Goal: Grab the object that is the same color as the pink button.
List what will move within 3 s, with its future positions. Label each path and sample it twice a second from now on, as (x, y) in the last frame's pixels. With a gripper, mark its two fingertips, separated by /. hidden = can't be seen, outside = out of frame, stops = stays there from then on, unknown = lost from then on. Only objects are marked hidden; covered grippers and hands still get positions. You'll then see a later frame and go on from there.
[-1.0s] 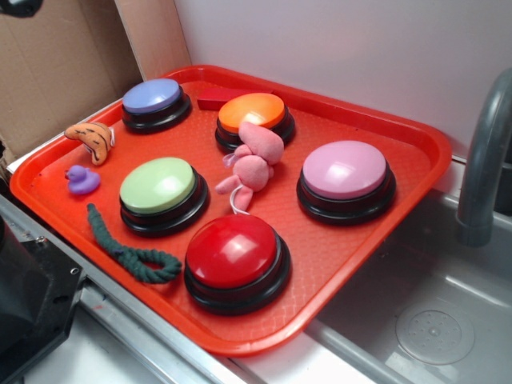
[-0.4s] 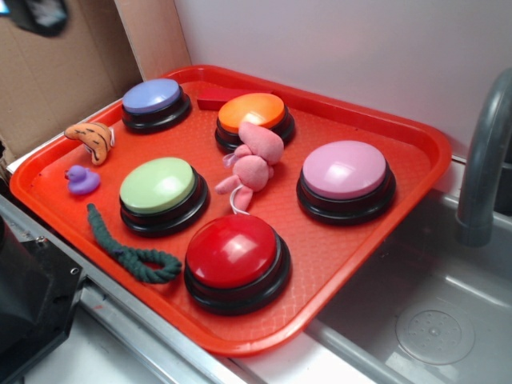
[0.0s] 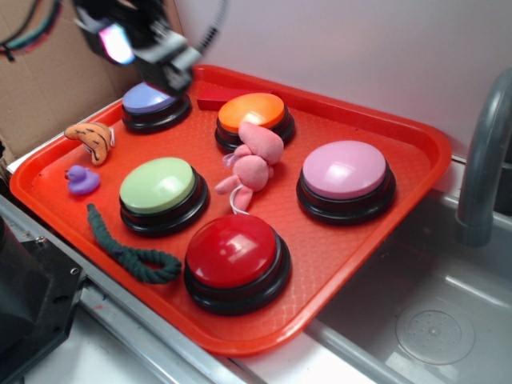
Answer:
pink plush bunny: (253, 163) (253, 163) (253, 163) (256, 162) (259, 162) (245, 134) (237, 117)
robot's right gripper: (129, 65)/(174, 87) (222, 128)/(268, 154) (236, 156)/(276, 185) (233, 168)/(269, 197) (239, 181)/(257, 195) (231, 185)/(241, 193) (182, 90)/(192, 96)

